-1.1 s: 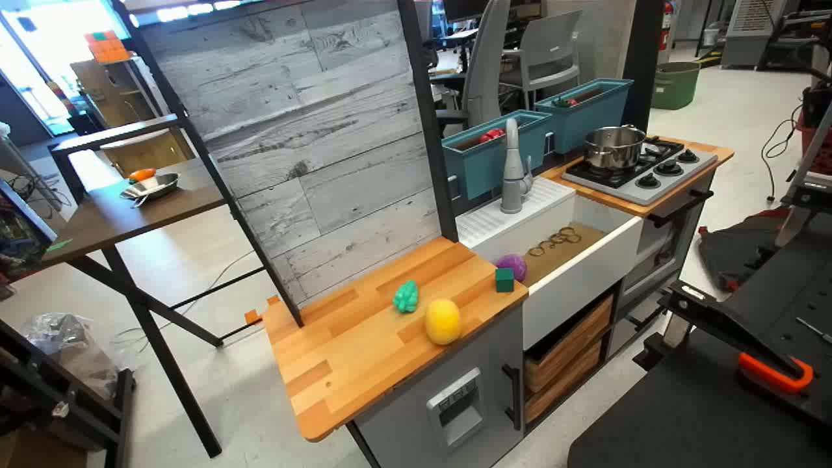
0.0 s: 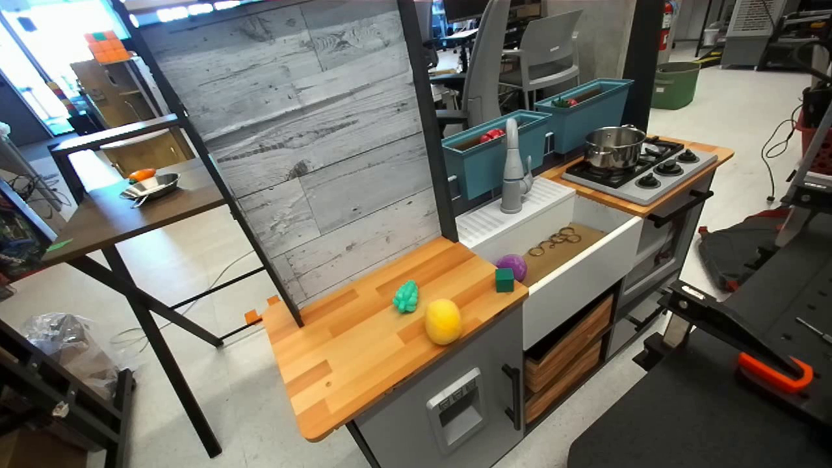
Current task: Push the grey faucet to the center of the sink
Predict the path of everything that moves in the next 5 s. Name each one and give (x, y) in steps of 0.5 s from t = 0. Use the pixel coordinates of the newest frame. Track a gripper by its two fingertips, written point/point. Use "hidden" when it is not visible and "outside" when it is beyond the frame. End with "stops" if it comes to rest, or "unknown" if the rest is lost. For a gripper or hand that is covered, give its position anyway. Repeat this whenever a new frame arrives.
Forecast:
grey toy faucet: (514, 166) (514, 166) (514, 166) (514, 166) (514, 166) (514, 166) (514, 166) (518, 166) (526, 161) stops
gripper: outside outside outside (656, 52)/(602, 62) (576, 136)/(528, 143) (543, 163)/(499, 165) (522, 164)/(498, 165) (524, 164)/(511, 164) (547, 159)/(534, 162) (555, 155)/(543, 159) (580, 138)/(559, 146)

